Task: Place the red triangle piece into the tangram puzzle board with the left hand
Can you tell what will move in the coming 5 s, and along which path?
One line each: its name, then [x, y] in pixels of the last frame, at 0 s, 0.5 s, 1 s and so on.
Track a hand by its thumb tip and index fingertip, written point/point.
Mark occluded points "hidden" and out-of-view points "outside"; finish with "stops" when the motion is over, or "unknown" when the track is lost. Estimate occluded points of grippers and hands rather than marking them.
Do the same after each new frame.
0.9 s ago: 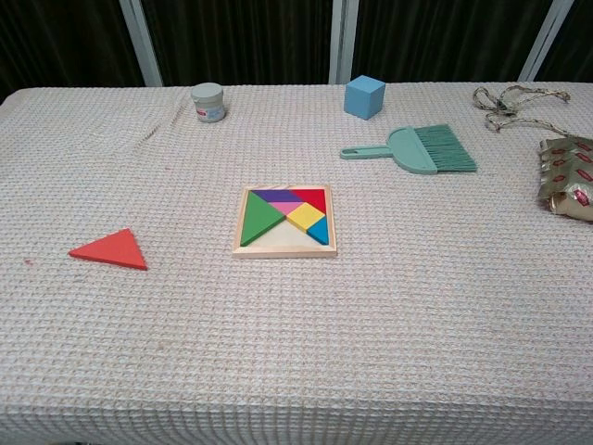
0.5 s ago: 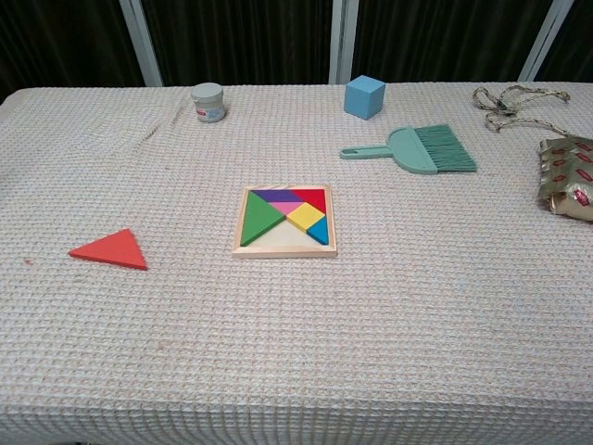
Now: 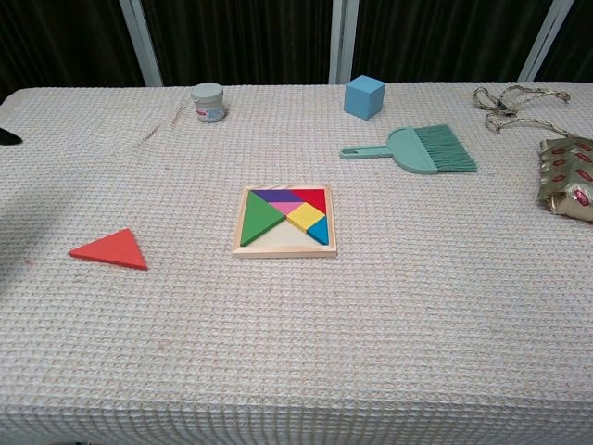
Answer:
large red triangle piece: [114, 250] [114, 250] [114, 250] [115, 249] [117, 248] [118, 246] [121, 240] [148, 230] [202, 223] [252, 226] [275, 222]
left robot hand: [0, 218]/[21, 141] [76, 268]/[116, 192] [102, 278]/[142, 217] [103, 267]/[135, 222] [109, 260]/[136, 223] [111, 260]/[137, 225] [113, 253]/[138, 219] [140, 243]/[164, 209] [194, 237]/[209, 202] [246, 239]/[257, 204] [270, 235]/[279, 201]

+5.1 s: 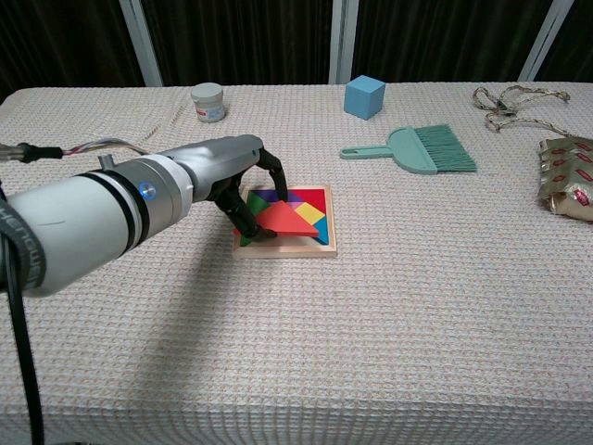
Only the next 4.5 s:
large red triangle piece: [280, 222] [282, 230] [284, 229] [285, 229] [285, 229] [285, 229] [286, 234] stops
left robot hand: [275, 235]/[284, 200] [281, 243]/[287, 210] [283, 241]/[292, 208] [284, 235]/[296, 190] [249, 238]/[264, 200] [245, 253]/[258, 222] [246, 258]/[259, 231] [275, 240]/[298, 195] [286, 269]/[312, 226] [276, 251]/[295, 221]

